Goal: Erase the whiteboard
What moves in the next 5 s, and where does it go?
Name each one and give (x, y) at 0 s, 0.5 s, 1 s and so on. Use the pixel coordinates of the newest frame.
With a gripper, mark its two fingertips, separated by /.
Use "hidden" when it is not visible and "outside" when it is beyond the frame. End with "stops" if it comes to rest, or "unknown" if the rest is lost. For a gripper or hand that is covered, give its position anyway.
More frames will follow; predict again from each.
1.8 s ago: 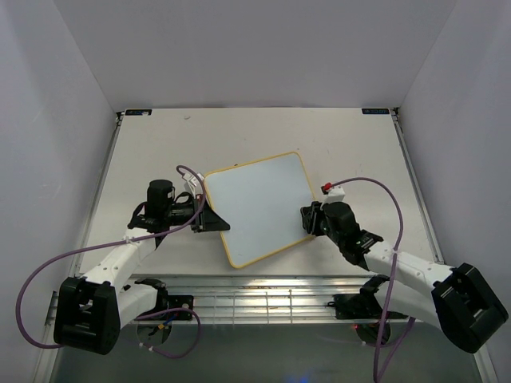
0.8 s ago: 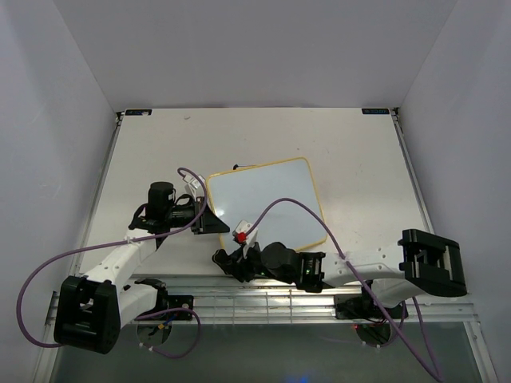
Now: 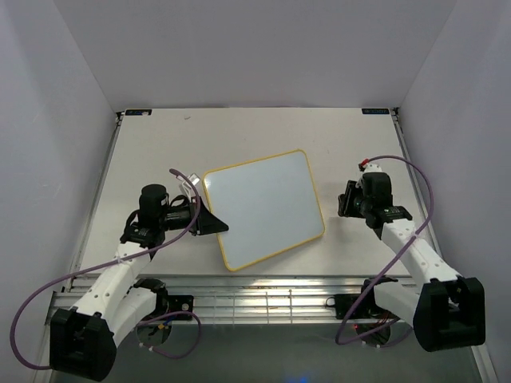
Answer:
yellow-framed whiteboard: (264, 207) (264, 196) (264, 163) (259, 137) (254, 143) (255, 149) (256, 150) (256, 150) (257, 150) (263, 150) (266, 150)
robot's left gripper: (228, 226)/(228, 226) (226, 219)/(226, 219) (229, 191)/(229, 191) (218, 156)/(218, 156) (208, 152)/(208, 152) (212, 160)/(212, 160) (213, 159)/(213, 160) (213, 158)/(213, 158) (213, 155)/(213, 156) (215, 154)/(215, 155) (222, 154)/(222, 155)
robot's right gripper: (340, 205)/(348, 206) (341, 209)/(353, 210) (340, 203)/(358, 206) (345, 187)/(371, 188) (335, 193)/(360, 190) (333, 194)/(359, 191) (331, 198)/(356, 195) stops

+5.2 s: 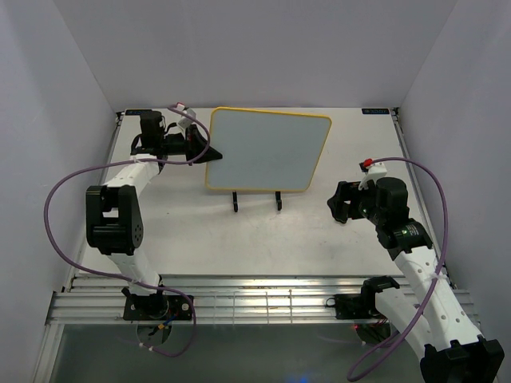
yellow-framed whiteboard: (266, 149) (267, 160) (267, 159) (257, 157) (255, 158) (258, 160) stops
robot's left gripper: (222, 154)/(222, 154) (227, 152)/(227, 152) (224, 153)/(224, 154) (213, 154)/(213, 154) (211, 155)/(210, 155) (216, 160)/(216, 160) (215, 163)/(215, 165) (213, 158)/(214, 169) (194, 151)/(206, 159) (156, 170)/(179, 164) (129, 185)/(158, 179)
robot's right gripper: (328, 201)/(353, 198) (328, 201)/(352, 198) (328, 201)/(352, 198) (327, 202)/(351, 198) (325, 203)/(349, 199) (325, 203)/(349, 199) (325, 203)/(349, 199) (325, 204)/(349, 200) (326, 203)/(350, 200) (333, 197)/(358, 195) (349, 184)/(378, 181)

